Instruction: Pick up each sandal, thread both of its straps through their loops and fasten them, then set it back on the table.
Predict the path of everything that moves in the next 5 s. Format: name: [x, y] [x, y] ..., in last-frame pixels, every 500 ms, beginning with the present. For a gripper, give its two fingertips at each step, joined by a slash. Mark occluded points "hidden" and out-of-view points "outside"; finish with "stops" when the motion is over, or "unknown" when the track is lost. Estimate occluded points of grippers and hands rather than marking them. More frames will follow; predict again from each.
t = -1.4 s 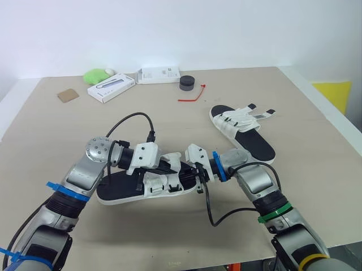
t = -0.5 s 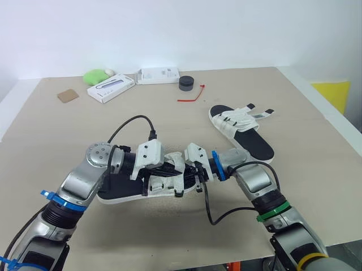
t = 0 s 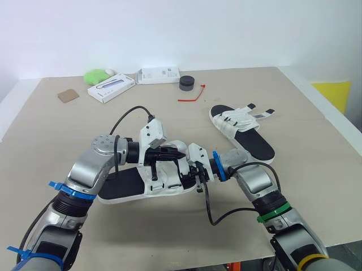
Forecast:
left gripper: [186, 155]/[185, 156] [182, 155]/[181, 157] [178, 156]/[178, 158] [175, 157]/[174, 159] [172, 162]/[172, 163] [171, 162]/[171, 164] [176, 167]/[176, 168] [179, 170]/[179, 172] [180, 172]/[179, 173] [181, 174]/[180, 175] [181, 176]/[180, 177]

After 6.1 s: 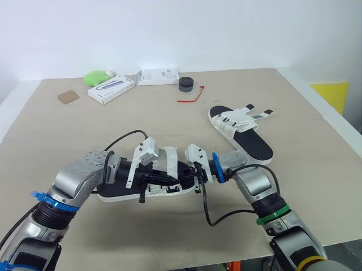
white strap sandal with black insole: [148, 180] [147, 180] [145, 181] [145, 181] [147, 182] [146, 183] [146, 184] stops
left gripper: [180, 181]/[179, 182] [178, 182]/[178, 184] [176, 183]/[176, 185] [178, 187]/[177, 189] [179, 189]/[178, 191] [181, 180]/[180, 182] [183, 171]/[182, 173] [184, 162]/[184, 164] [183, 173]/[183, 175] [183, 175]/[182, 177] [179, 179]/[179, 180]

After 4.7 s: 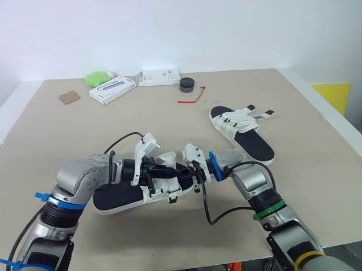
white strap sandal with black insole: [145, 186] [144, 186] [144, 187] [143, 187] [143, 187] [144, 183] [149, 174] stops
left gripper: [182, 173]/[181, 174] [178, 182]/[177, 184] [174, 192]/[173, 194] [166, 188]/[165, 200] [157, 189]/[151, 219] [160, 204]/[163, 232] [167, 191]/[175, 216] [166, 197]/[170, 214] [164, 202]/[166, 212] [162, 208]/[162, 210] [176, 170]/[176, 171]

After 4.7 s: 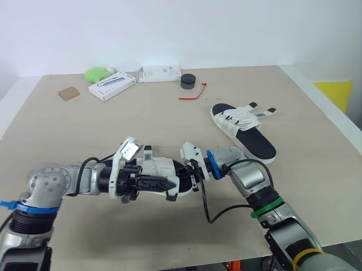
white strap sandal with black insole: [147, 176] [148, 174] [148, 174] [148, 174] [150, 173] [157, 170] [164, 168] [168, 164] [160, 150] [115, 134] [108, 130]
left gripper: [176, 184]/[176, 186] [176, 157]/[175, 159] [178, 145]/[171, 156] [171, 128]/[166, 139] [163, 126]/[160, 137] [154, 165]/[156, 185] [160, 178]/[165, 201] [166, 169]/[180, 189] [162, 151]/[169, 159] [119, 130]/[126, 133] [118, 121]/[131, 123]
right gripper: [175, 176]/[176, 180] [177, 174]/[178, 179] [177, 174]/[178, 178] [177, 174]/[178, 179] [179, 172]/[181, 177] [191, 164]/[192, 168] [212, 155]/[212, 159] [219, 154]/[219, 157] [225, 151]/[224, 154] [216, 149]/[215, 153] [215, 146]/[214, 150]

